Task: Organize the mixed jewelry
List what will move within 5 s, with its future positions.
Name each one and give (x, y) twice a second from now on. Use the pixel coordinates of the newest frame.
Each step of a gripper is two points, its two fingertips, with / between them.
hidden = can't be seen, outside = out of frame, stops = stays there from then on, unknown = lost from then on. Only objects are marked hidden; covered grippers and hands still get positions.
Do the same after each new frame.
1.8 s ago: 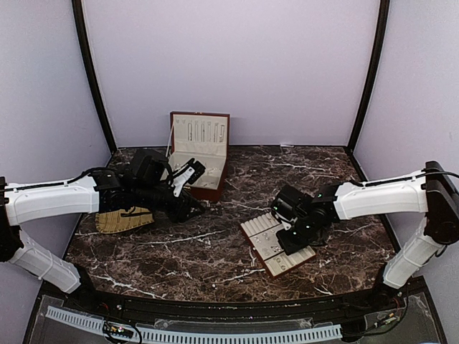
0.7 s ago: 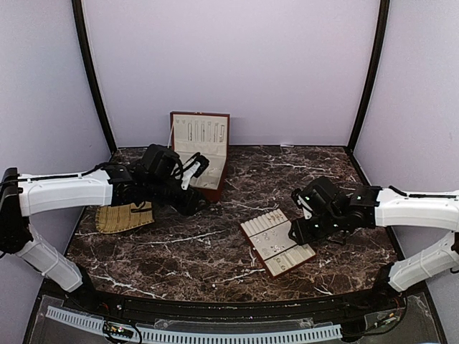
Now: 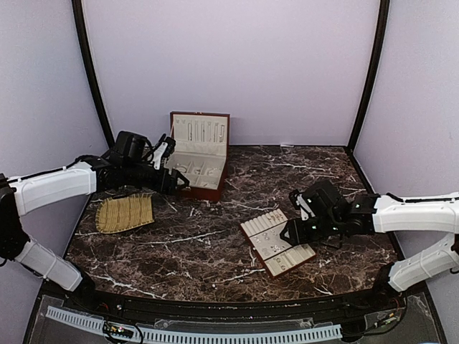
robot's left gripper: (172, 178)/(189, 184) (164, 173)/(184, 180) (164, 172)/(184, 179) (203, 222)/(216, 237) (212, 269)/(219, 286) (211, 272)/(216, 285) (212, 275)/(215, 285) (215, 279)/(216, 282) (218, 264)/(219, 264) (238, 218)/(238, 218) (244, 216)/(244, 216)
robot's right gripper: (281, 235)/(294, 233) (276, 240)/(286, 239) (277, 240)/(284, 239) (279, 233)/(286, 232) (288, 224)/(296, 222) (288, 226)/(296, 224) (288, 226)/(296, 225) (288, 226)/(296, 225) (286, 222)/(297, 222) (275, 209)/(287, 210) (268, 205)/(273, 204)

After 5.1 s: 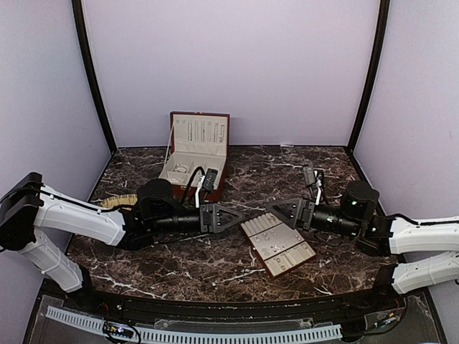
small silver earring: (214, 285) (214, 285) (214, 285) (214, 285) (214, 285) (214, 285) (214, 285) hidden hidden hidden (247, 191)
robot's left gripper: (243, 216)/(243, 216) (219, 242)/(221, 244) (207, 262)/(219, 276) (202, 269)/(217, 281) (205, 275)/(215, 281) (209, 276)/(216, 282) (211, 279)/(216, 283) (212, 281)/(215, 283) (214, 282)/(214, 282) (231, 244)/(232, 245) (244, 197)/(244, 198)
robot's right gripper: (266, 207)/(272, 205) (269, 210)/(276, 209) (282, 204)/(302, 202) (286, 207)/(306, 205) (288, 209)/(307, 209) (288, 210)/(307, 210) (288, 210)/(307, 210) (288, 210)/(308, 210) (289, 209)/(308, 209) (290, 206)/(304, 207) (277, 200)/(281, 207)

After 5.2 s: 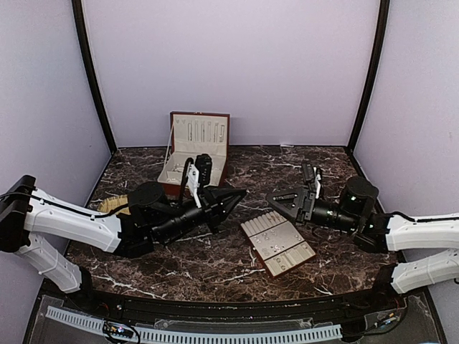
small silver earring: (247, 191) (249, 191) hidden hidden hidden (252, 200) (252, 201) hidden (253, 204) hidden hidden
robot's left gripper: (244, 191)/(245, 191) (246, 192)/(246, 192) (247, 193)/(247, 193) (247, 194)/(247, 194) (248, 193)/(248, 194) (249, 199)/(250, 199) (249, 201)/(249, 201) (248, 198)/(248, 199) (250, 204)/(250, 204) stops
robot's right gripper: (267, 198)/(270, 204) (251, 188)/(251, 194) (249, 191)/(248, 195) (248, 192)/(248, 195) (249, 192)/(248, 193) (249, 193)/(249, 196) (249, 196)/(251, 200) (249, 197)/(250, 201) (248, 196)/(250, 200) (248, 199)/(251, 203) (248, 200)/(250, 204)

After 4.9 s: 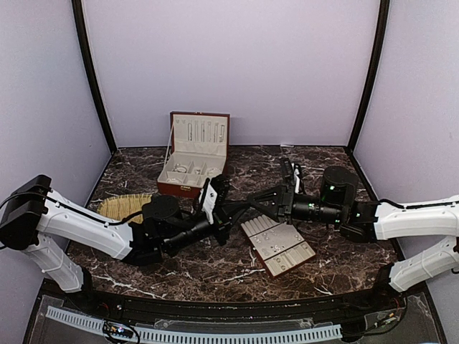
robot's left gripper: (248, 203)/(249, 204) (248, 203)/(248, 203) (247, 203)/(248, 203) (249, 205)/(249, 206) (249, 208)/(250, 209) (249, 207)/(250, 208) (248, 207)/(251, 210) (245, 207)/(252, 215) (218, 199)/(225, 204) (193, 174)/(199, 176) (183, 175)/(191, 179)
robot's right gripper: (248, 200)/(250, 204) (246, 200)/(248, 204) (247, 200)/(248, 203) (246, 201)/(249, 206) (247, 204)/(249, 208) (248, 204)/(249, 207) (248, 204)/(250, 206) (253, 202)/(254, 204) (267, 214)/(269, 215) (277, 226)/(280, 227) (280, 234)/(282, 235)

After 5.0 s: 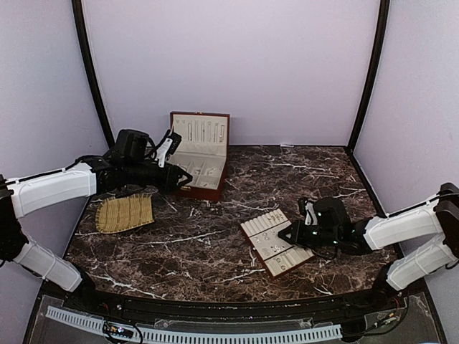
robot's right gripper: (279, 234)/(281, 235) (279, 238)/(281, 238) (278, 238)/(280, 239) (279, 239)/(280, 239) (279, 239)/(279, 239) (278, 238)/(278, 238) (278, 239)/(278, 239) (280, 239)/(280, 239) (283, 239)/(283, 239) (286, 239)/(286, 239) (289, 239)/(289, 239)

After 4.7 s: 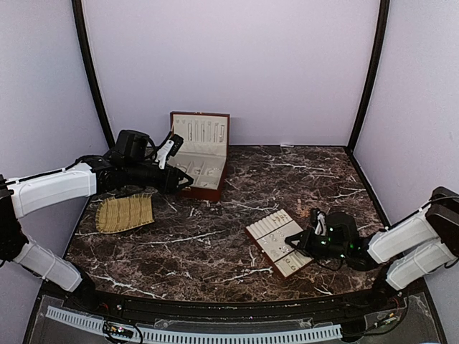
small silver earring: hidden hidden hidden hidden (286, 189) (281, 189) (279, 190) (278, 191) (276, 193) hidden hidden
robot's left gripper: (184, 177)/(192, 181) (184, 177)/(193, 181) (184, 177)/(193, 181) (217, 190)/(225, 202) (259, 190)/(271, 204) (270, 188)/(279, 199) (275, 188)/(282, 197) (278, 192)/(280, 194) (276, 196)/(276, 196) (254, 205)/(254, 206) (247, 230)/(247, 230)
robot's right gripper: (287, 239)/(287, 239) (290, 239)/(291, 239) (294, 240)/(294, 240) (290, 208)/(290, 208) (288, 186)/(288, 186) (282, 186)/(282, 186) (278, 187)/(278, 188) (278, 187)/(278, 188) (279, 185)/(281, 193) (271, 180)/(283, 183) (254, 212)/(259, 208)

